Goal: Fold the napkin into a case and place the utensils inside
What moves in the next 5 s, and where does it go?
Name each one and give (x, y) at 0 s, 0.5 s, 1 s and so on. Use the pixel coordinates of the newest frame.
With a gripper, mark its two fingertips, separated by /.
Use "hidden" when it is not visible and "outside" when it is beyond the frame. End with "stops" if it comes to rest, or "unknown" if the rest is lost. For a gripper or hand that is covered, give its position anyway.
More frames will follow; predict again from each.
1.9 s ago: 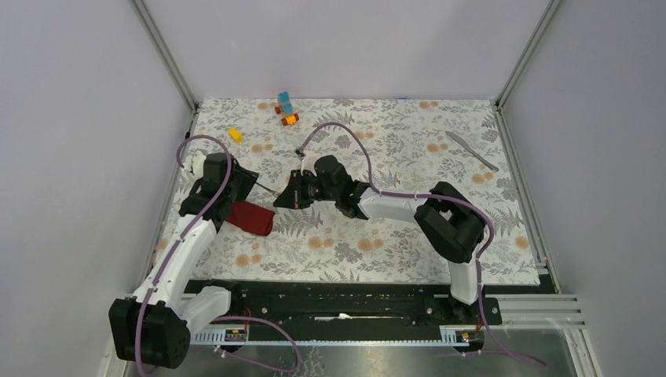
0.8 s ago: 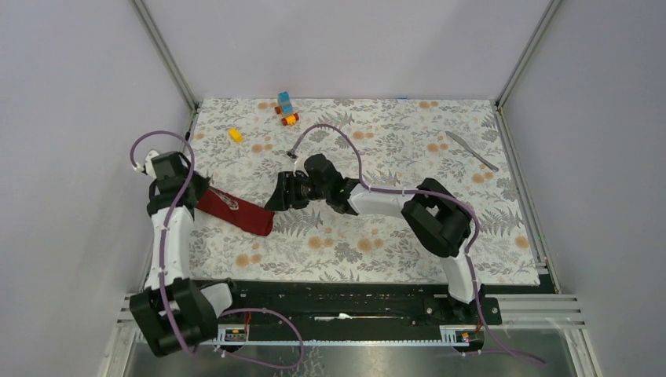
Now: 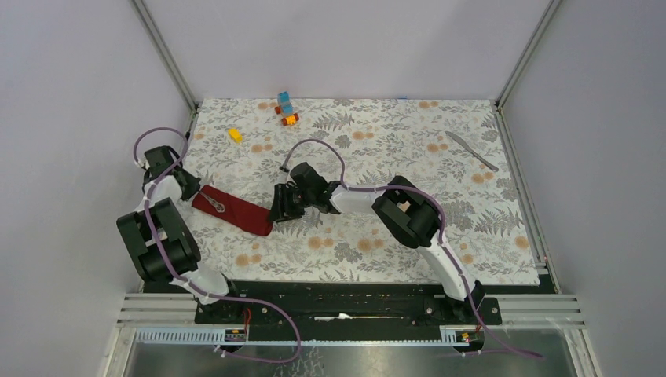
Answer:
silver fork: (204, 194) (209, 193) (216, 194) (222, 196) (227, 199) (229, 200) (230, 201) (230, 201) hidden hidden hidden
robot's left gripper: (197, 188)/(197, 188) (199, 187)/(199, 187) (210, 191)/(210, 191) (217, 195)/(217, 195) (223, 199)/(223, 199) (228, 203)/(228, 203) (229, 204)/(232, 199) (220, 190)/(228, 181) (276, 174)/(299, 169) (302, 183)/(319, 181) (312, 187)/(326, 185)
robot's right gripper: (268, 221)/(276, 221) (273, 222)/(275, 222) (274, 222)/(274, 222) (274, 222)/(274, 222) (273, 223)/(273, 223) (272, 223)/(272, 223) (272, 223)/(272, 223) (280, 218)/(296, 213) (401, 147)/(427, 148) (469, 139)/(494, 144) (464, 155)/(475, 157)

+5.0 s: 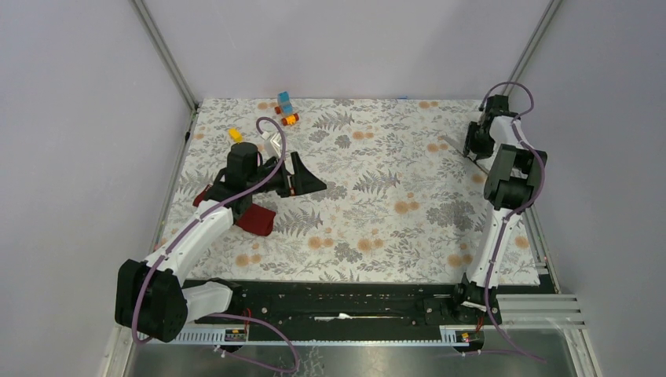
silver table knife: (471, 151) (421, 181) (370, 210) (356, 219) (356, 219) (356, 219) (351, 219) (337, 215) (322, 209) stops
robot's left gripper: (312, 187)/(326, 185) (306, 187)/(321, 182) (311, 216)/(327, 204) (336, 220)/(361, 207) (345, 221)/(361, 215) (348, 225)/(358, 221) (353, 221)/(353, 221) (339, 207)/(339, 207) (283, 195)/(283, 195) (287, 217)/(307, 207) (309, 217)/(326, 209)
robot's right gripper: (464, 156)/(474, 158) (414, 182)/(417, 182) (360, 221)/(362, 220) (394, 203)/(416, 206) (408, 213)/(432, 217) (409, 213)/(433, 217) (409, 211)/(433, 215) (404, 212)/(427, 215) (354, 217)/(374, 216) (345, 212)/(366, 212) (356, 217)/(378, 216)

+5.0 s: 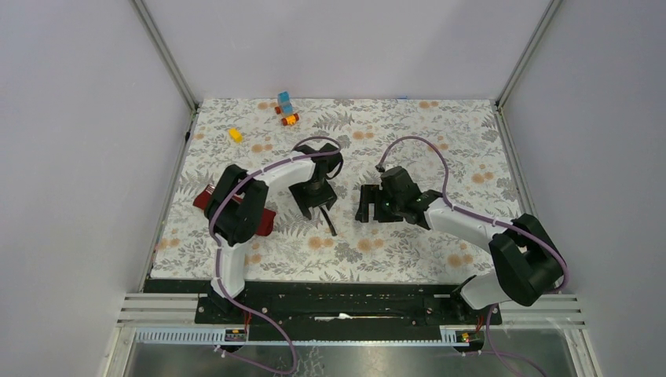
silver table knife: (319, 207) (319, 207) (318, 207) (312, 207) (276, 203) (231, 203) (200, 202) (204, 199) (211, 202) (219, 206) (223, 208)
robot's left gripper: (309, 217)/(326, 209) (313, 211)/(321, 206) (316, 208)/(318, 207) (309, 205)/(311, 204) (271, 197)/(273, 196) (210, 197)/(211, 195) (192, 199)/(194, 197) (196, 195)/(197, 194) (203, 199)/(205, 197) (219, 207)/(220, 205) (228, 213)/(230, 211)
robot's right gripper: (357, 217)/(378, 217) (359, 220)/(381, 219) (359, 220)/(381, 219) (353, 222)/(374, 221) (318, 223)/(336, 223) (275, 225)/(292, 226) (266, 222)/(280, 223) (264, 223)/(278, 222) (263, 223)/(276, 222) (266, 226)/(271, 226) (266, 227)/(270, 227)

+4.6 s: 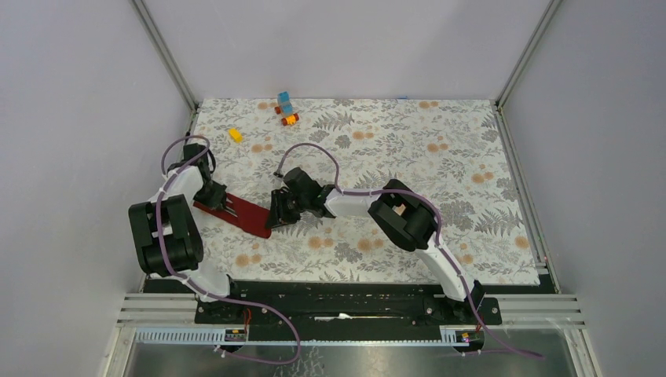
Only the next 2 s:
robot's left gripper: (221, 208)/(222, 206) (230, 214)/(231, 212) (226, 219)/(234, 208) (249, 170)/(272, 160) (238, 111)/(265, 123)
robot's right gripper: (266, 227)/(270, 227) (266, 227)/(270, 227) (262, 227)/(276, 224) (340, 201)/(368, 191) (450, 159)/(480, 149)

